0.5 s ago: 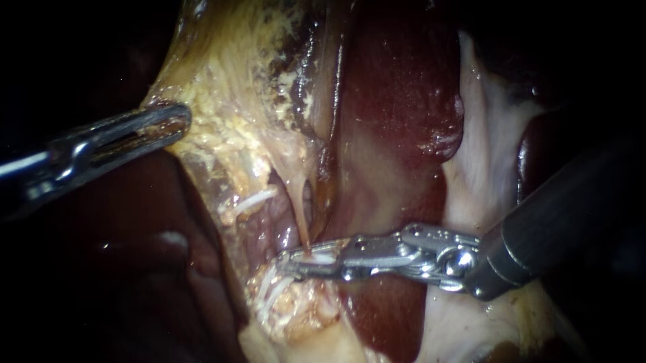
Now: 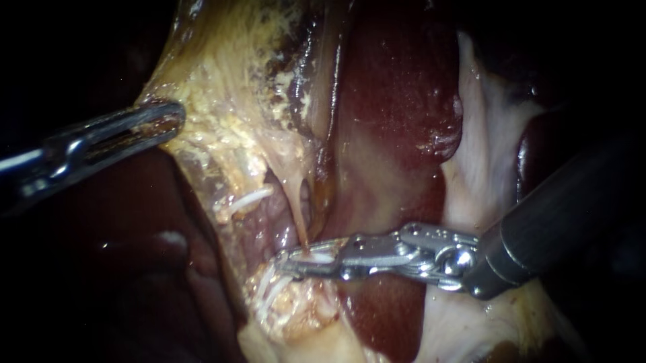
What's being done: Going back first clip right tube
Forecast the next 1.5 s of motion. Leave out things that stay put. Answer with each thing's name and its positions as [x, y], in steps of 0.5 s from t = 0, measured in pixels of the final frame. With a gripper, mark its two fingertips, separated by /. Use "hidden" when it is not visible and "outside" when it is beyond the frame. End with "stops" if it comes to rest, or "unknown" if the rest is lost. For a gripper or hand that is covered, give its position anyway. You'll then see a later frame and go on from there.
right gripper: [286, 254]/[280, 268] [308, 238]/[289, 285] [335, 221]/[329, 279] [378, 180]/[378, 249]

